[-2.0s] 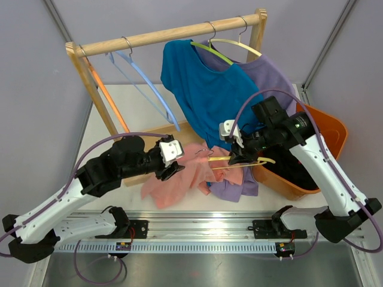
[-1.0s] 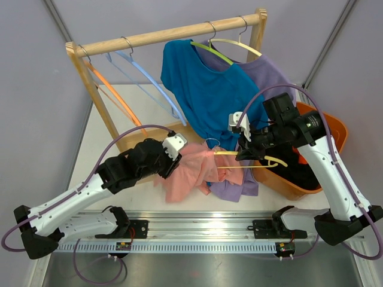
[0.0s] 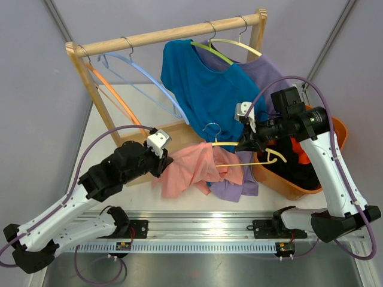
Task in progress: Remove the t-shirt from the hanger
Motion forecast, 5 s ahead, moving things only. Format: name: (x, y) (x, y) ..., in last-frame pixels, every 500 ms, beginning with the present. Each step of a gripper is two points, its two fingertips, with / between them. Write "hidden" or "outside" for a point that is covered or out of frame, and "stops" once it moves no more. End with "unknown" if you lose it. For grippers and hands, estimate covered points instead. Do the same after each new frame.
yellow hanger: (228, 154) (236, 151) (236, 151) (234, 150) (233, 148) (240, 147) (250, 145) (254, 139) (252, 140) (240, 130) (218, 100)
robot's left gripper: (168, 157)/(171, 159) (156, 163)/(156, 164) (165, 162)/(178, 173) (174, 163)/(174, 163) (166, 158)/(167, 159) (154, 161)/(155, 161) (156, 161)/(162, 163) (167, 153)/(177, 160) (167, 147)/(178, 158) (164, 138)/(175, 155) (164, 121)/(175, 142)
robot's right gripper: (236, 148)/(236, 146) (243, 147)/(243, 145) (243, 147)/(243, 145) (242, 145)/(243, 143) (243, 143)/(243, 141) (252, 144)/(253, 142) (258, 142)/(259, 140) (263, 135)/(264, 132) (264, 140)/(265, 138) (249, 127)/(250, 126) (227, 97)/(228, 95)

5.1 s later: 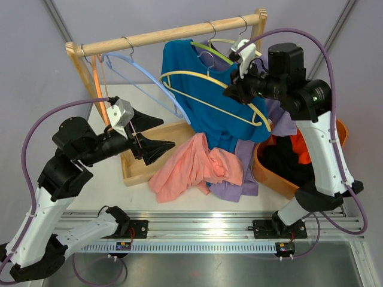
pink t-shirt: (193, 169) (193, 169) (193, 169) (193, 169) (193, 169) (196, 169) (202, 169) (211, 164) (222, 156) (238, 135) (285, 94)
yellow hanger: (215, 95) (198, 74) (192, 60) (191, 66) (193, 74) (191, 77) (192, 77) (193, 76) (193, 74) stops
robot's left gripper: (164, 122)/(175, 142) (153, 126)/(165, 148) (154, 133)/(166, 153) (160, 140)/(172, 158) (175, 152)/(186, 171) (185, 165)/(202, 179) (199, 168)/(199, 168) (205, 158)/(205, 159) (224, 136)/(225, 136) (183, 105)/(201, 132) (165, 116)/(186, 137)
robot's right gripper: (224, 92)/(226, 90) (208, 73)/(209, 71) (200, 61)/(202, 60) (197, 68)/(198, 67) (189, 79)/(203, 63) (231, 123)/(244, 97) (242, 165)/(248, 140) (229, 180)/(224, 156) (209, 153)/(209, 150) (233, 122)/(234, 121) (323, 30)/(325, 30)

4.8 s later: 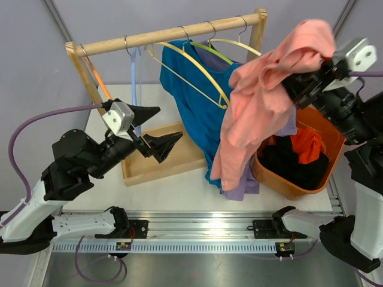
pink t-shirt: (268, 94) (311, 93) (311, 121) (294, 156) (297, 164) stops
robot's left gripper: (162, 109)/(183, 132) (167, 118)/(188, 139) (170, 125)/(189, 147) (166, 131)/(184, 153) (166, 133)/(184, 155) (170, 135)/(188, 156) (173, 132)/(192, 152) (176, 131)/(195, 148) (174, 135)/(194, 148) stops
robot's right gripper: (276, 65)/(277, 64) (382, 8)/outside (331, 84)/(332, 84) (276, 153)/(277, 153) (283, 159)/(284, 158) (282, 150)/(296, 138) (275, 135)/(288, 116) (261, 97)/(272, 82) (235, 71)/(244, 64) (232, 74)/(237, 70) (233, 69)/(234, 68)

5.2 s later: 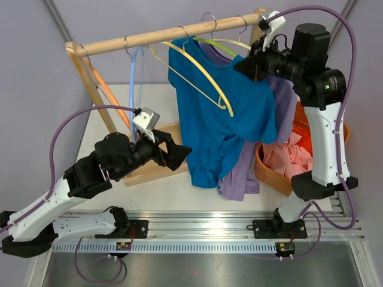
teal t-shirt: (220, 108) (228, 112) (239, 135) (245, 166) (248, 178) (239, 173) (227, 171) (219, 171) (211, 172) (209, 174) (209, 176)
green hanger: (215, 57) (230, 62) (244, 96) (243, 143) (234, 162) (220, 162) (211, 163) (206, 162) (202, 161) (199, 155) (198, 153)
robot's left gripper: (171, 135)/(191, 148) (169, 135)/(189, 148) (165, 138)/(185, 150) (163, 141)/(183, 154) (173, 145)/(186, 168) (193, 152)/(199, 179) (198, 157)/(202, 174) (199, 163)/(200, 166) (193, 164)/(193, 166) (189, 161)/(190, 162) (195, 161)/(197, 161)
robot's right gripper: (236, 65)/(237, 64) (244, 68)/(245, 66) (267, 114)/(269, 113) (268, 163)/(269, 162) (259, 178)/(260, 176) (241, 162)/(241, 160) (235, 161)/(235, 159) (232, 159)/(232, 157) (229, 155)/(228, 141) (219, 147)/(224, 135) (209, 144)/(220, 135)

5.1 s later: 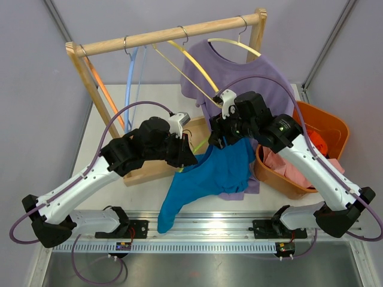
teal t-shirt: (209, 176) (208, 176) (207, 174) (204, 174) (202, 177) (206, 178) (211, 175) (216, 172) (217, 168) (219, 168) (228, 170)
green hanger: (198, 153) (199, 152) (199, 150) (199, 152) (198, 162) (201, 166) (204, 159) (206, 150) (207, 144) (211, 143) (222, 148)
robot's left gripper: (195, 161)/(197, 161) (196, 159)/(198, 160) (197, 157)/(199, 158) (203, 156)/(204, 157) (198, 163)/(199, 164) (200, 167)/(201, 169) (201, 162)/(201, 164) (176, 135)/(192, 145) (178, 144)/(195, 143) (181, 142)/(181, 142) (176, 147)/(176, 147)
robot's right gripper: (210, 141)/(221, 134) (215, 139)/(218, 137) (217, 137)/(217, 137) (202, 140)/(202, 140) (210, 163)/(211, 148) (216, 170)/(213, 148) (209, 158)/(209, 156) (222, 149)/(223, 147) (222, 144)/(223, 141) (227, 142)/(228, 139) (252, 158)/(253, 155)

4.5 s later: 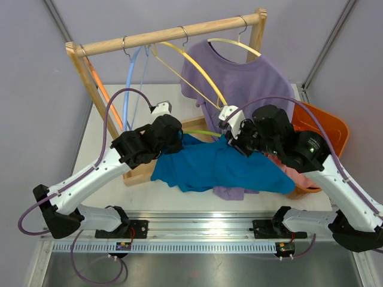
teal t-shirt: (220, 168) (229, 170) (238, 172) (245, 171) (248, 170) (246, 170) (241, 170) (240, 169) (238, 168) (233, 170) (228, 172)
green hanger: (212, 142) (223, 148) (234, 154) (244, 156) (247, 155) (245, 154) (241, 153) (234, 150) (225, 145) (218, 156) (210, 169)
robot's left gripper: (180, 142)/(180, 142) (177, 147)/(177, 147) (177, 152)/(177, 152) (174, 153)/(175, 153) (160, 157)/(180, 161) (175, 152)/(183, 157) (165, 157)/(165, 157) (166, 163)/(166, 163) (163, 156)/(178, 165) (167, 162)/(178, 179) (176, 154)/(185, 173)
robot's right gripper: (228, 142)/(229, 139) (252, 158)/(253, 155) (249, 150)/(250, 147) (250, 154)/(251, 151) (258, 149)/(259, 146) (252, 155)/(253, 152) (253, 150)/(254, 147) (251, 143)/(253, 140) (234, 138)/(235, 135) (221, 155)/(221, 153) (213, 162)/(212, 160)

